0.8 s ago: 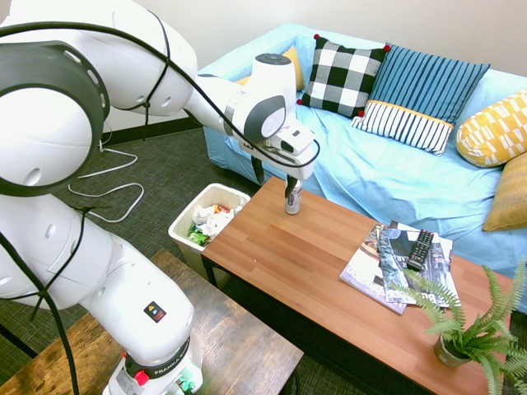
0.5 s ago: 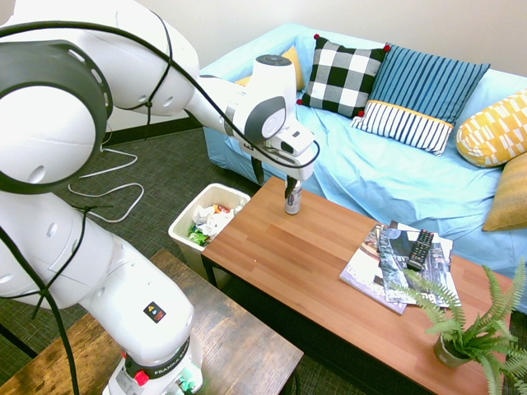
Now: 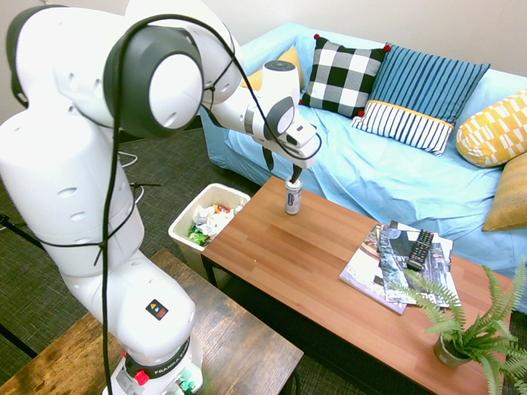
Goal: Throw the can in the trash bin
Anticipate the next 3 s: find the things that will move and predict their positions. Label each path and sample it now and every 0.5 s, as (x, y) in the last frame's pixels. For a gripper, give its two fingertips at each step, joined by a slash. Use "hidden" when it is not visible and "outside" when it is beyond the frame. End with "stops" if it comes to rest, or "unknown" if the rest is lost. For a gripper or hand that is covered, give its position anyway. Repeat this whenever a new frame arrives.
silver drink can: (293, 197) (293, 197) (293, 197) (293, 197) (291, 194) (275, 174) (225, 185)
gripper: (295, 181)/(274, 169) (297, 184)/(279, 173) (302, 195)/(286, 185) (301, 198)/(285, 187) (301, 195)/(287, 186) (280, 170)/(272, 165) (222, 175)/(213, 173)

